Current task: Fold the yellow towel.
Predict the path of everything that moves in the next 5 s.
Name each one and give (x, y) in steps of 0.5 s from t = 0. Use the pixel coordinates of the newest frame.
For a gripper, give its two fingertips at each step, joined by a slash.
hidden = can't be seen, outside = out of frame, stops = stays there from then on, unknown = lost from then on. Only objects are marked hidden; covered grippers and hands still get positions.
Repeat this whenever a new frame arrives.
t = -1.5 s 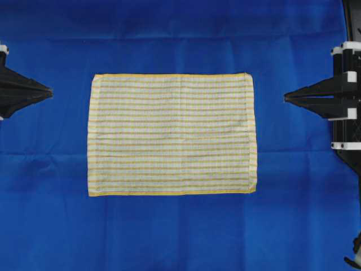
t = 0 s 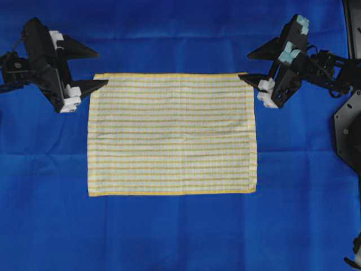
yellow checked towel: (172, 134) (172, 134) (172, 134) (171, 133) (171, 131) (172, 146) (171, 156) (170, 161) stops
robot's left gripper: (96, 55)/(107, 84) (99, 65)/(106, 81) (101, 74)/(103, 77) (100, 68)/(102, 71) (100, 67)/(101, 69) (97, 103)/(98, 106) (92, 150)/(92, 154) (90, 172)/(89, 175) (96, 174)/(96, 177) (103, 159)/(97, 191) (107, 121)/(107, 149)
robot's right gripper: (239, 78)/(252, 55) (239, 80)/(252, 63) (243, 76)/(246, 72) (243, 72)/(246, 68) (246, 71)/(248, 67) (251, 103)/(253, 98) (250, 144)/(252, 139) (245, 169)/(246, 164) (248, 183)/(248, 177) (249, 197)/(249, 169) (240, 146)/(249, 118)

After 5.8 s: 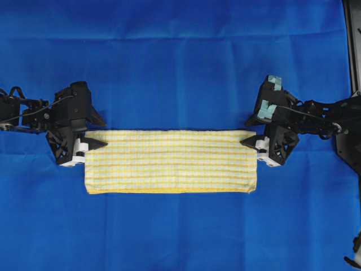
yellow checked towel: (171, 162) (171, 161) (170, 156) (170, 135) (169, 116) (180, 107) (204, 104) (214, 107) (232, 112) (213, 115) (198, 117)
robot's left gripper: (103, 124)/(104, 144) (101, 135)/(101, 138) (103, 134)/(103, 137) (95, 126)/(95, 129) (99, 128)/(99, 132) (136, 165)/(135, 169) (198, 182)/(197, 186) (222, 187)/(221, 191) (239, 190)/(238, 194) (207, 182)/(206, 186) (177, 180)/(177, 183)
robot's right gripper: (242, 145)/(251, 124) (246, 138)/(247, 134) (242, 131)/(243, 127) (250, 122)/(251, 117) (244, 100)/(245, 96) (230, 42)/(233, 38) (214, 18)/(217, 15) (213, 18)/(216, 15) (231, 25)/(234, 21) (206, 26)/(209, 23) (172, 32)/(174, 28)

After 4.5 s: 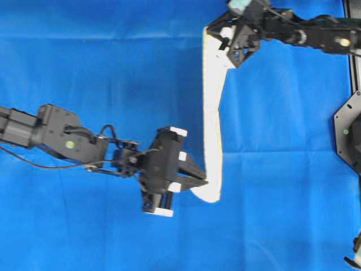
yellow checked towel: (213, 115) (198, 117) (184, 120) (175, 122) (174, 123) (174, 123) (174, 123) (174, 123) (174, 119) stops
robot's left gripper: (207, 182)/(206, 186) (177, 179)/(177, 183) (176, 179)/(175, 187) (148, 169)/(144, 195) (138, 125)/(138, 150) (137, 102)/(140, 127) (143, 39)/(152, 68) (148, 28)/(161, 54) (158, 43)/(160, 49) (157, 45)/(159, 48) (151, 42)/(153, 45)
robot's right gripper: (207, 26)/(209, 23) (172, 32)/(174, 28) (168, 37)/(171, 33) (172, 47)/(186, 25) (204, 66)/(217, 42) (209, 75)/(221, 49) (199, 51)/(217, 27) (194, 52)/(212, 31) (196, 47)/(203, 40) (197, 45)/(201, 41) (197, 40)/(201, 35)

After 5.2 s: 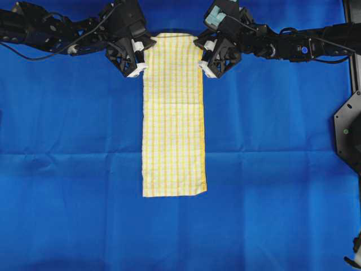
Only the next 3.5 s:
yellow checked towel: (174, 116) (174, 128) (173, 140) (173, 152) (173, 153) stops
robot's left gripper: (152, 40)/(153, 44) (153, 68)/(154, 72) (153, 122)/(153, 126) (152, 164)/(151, 169) (152, 177)/(152, 182) (153, 168)/(148, 195) (127, 165)/(121, 189) (92, 150)/(85, 174)
robot's right gripper: (197, 42)/(201, 37) (199, 66)/(202, 61) (198, 118)/(200, 112) (199, 158)/(201, 151) (198, 176)/(199, 169) (196, 189)/(200, 163) (225, 178)/(227, 147) (272, 161)/(268, 128)

